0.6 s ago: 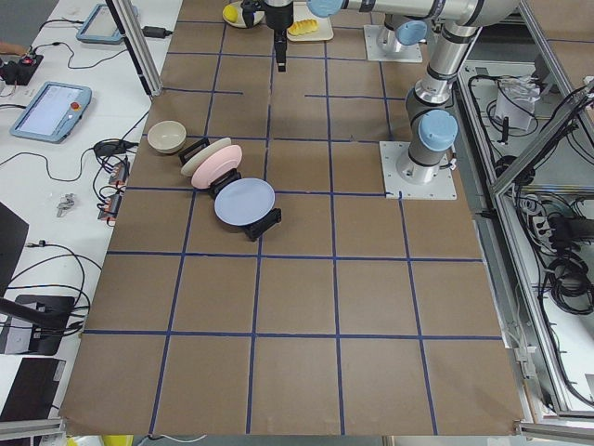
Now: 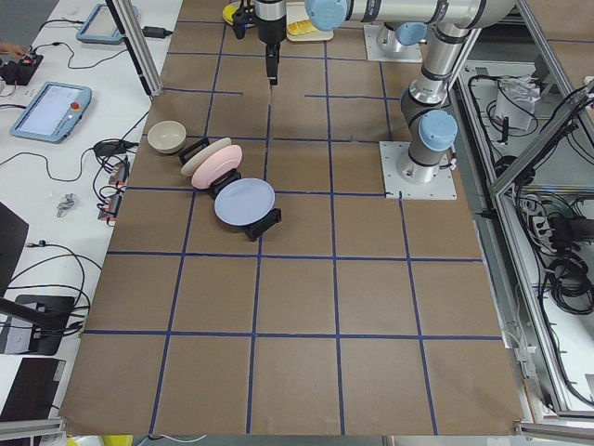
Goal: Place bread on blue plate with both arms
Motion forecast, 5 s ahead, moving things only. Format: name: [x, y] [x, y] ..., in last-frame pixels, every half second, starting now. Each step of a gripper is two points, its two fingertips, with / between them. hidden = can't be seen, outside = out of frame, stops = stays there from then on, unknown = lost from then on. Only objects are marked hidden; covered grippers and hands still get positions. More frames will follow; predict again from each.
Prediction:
blue plate: [244, 202] [244, 202] [244, 202] [244, 202] [244, 202] [244, 202] [244, 200] [245, 198] [245, 195] [256, 181] [276, 157]
left gripper: [274, 85]/[272, 81] [261, 138]/[262, 134] [248, 192]/[252, 187] [239, 224]/[245, 219] [234, 232]/[240, 227] [228, 240]/[235, 234] [227, 240]/[233, 235] [227, 236]/[232, 231] [227, 232]/[232, 228] [239, 211]/[242, 207] [259, 176]/[262, 172]

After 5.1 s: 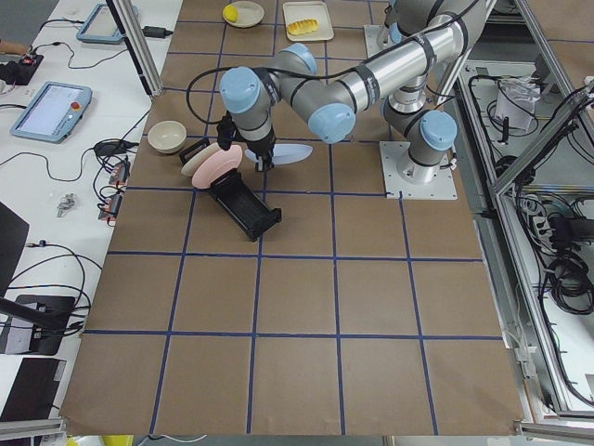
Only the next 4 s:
blue plate: [279, 153] [276, 110] [274, 82] [274, 84] [274, 86] stops
yellow bread: [303, 27] [303, 27] [301, 27] [296, 28] [292, 29] hidden hidden [270, 79] [271, 88]
left gripper: [262, 171]/[265, 167] [261, 126]/[263, 123] [260, 95]/[262, 92] [258, 96]/[261, 93] [257, 96]/[259, 94] [258, 98]/[258, 94] [260, 98]/[259, 94] [268, 92]/[266, 88] [277, 78]/[276, 74]
right gripper: outside outside outside outside [291, 29]/[290, 24] [278, 34]/[276, 29] [267, 51]/[266, 46] [269, 75]/[268, 69] [267, 68]/[266, 61]

